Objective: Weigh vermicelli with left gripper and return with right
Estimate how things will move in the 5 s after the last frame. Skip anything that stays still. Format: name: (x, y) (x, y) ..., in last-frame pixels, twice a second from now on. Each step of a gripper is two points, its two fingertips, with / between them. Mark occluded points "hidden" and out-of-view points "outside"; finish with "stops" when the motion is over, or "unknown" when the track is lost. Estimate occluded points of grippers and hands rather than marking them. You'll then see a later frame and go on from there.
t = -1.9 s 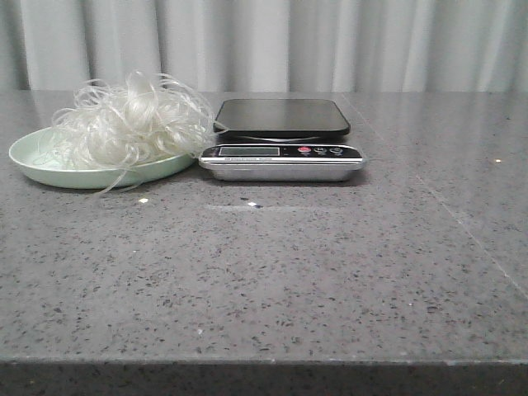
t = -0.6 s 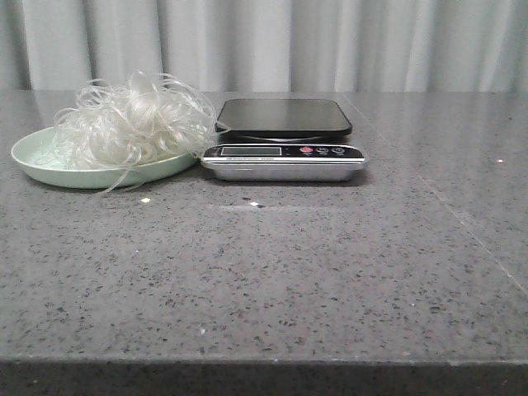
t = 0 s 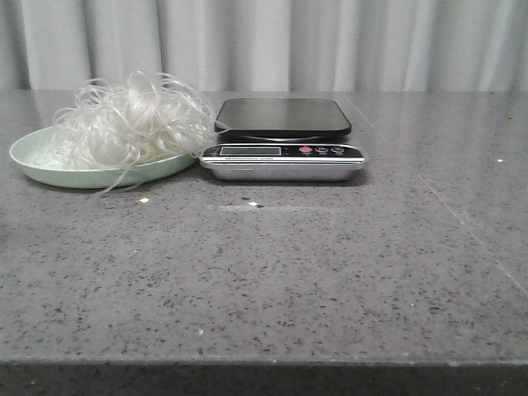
white vermicelli bundle: (134, 126) (134, 126) (133, 131) (193, 67) (256, 57) (280, 89) stops
left gripper: outside (87, 49)/(162, 45) (111, 85)/(161, 85) outside outside (252, 60)/(306, 64) outside outside outside outside outside

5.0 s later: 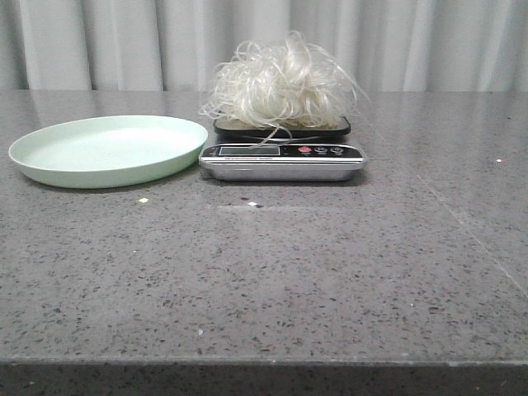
white vermicelli bundle: (282, 87) (282, 87) (282, 87) (282, 89) (245, 22) (163, 73) (132, 118) (134, 125) stops
right gripper: outside outside (267, 23)/(331, 29) (274, 49)/(315, 50) outside (104, 73)/(148, 70) outside outside outside outside outside

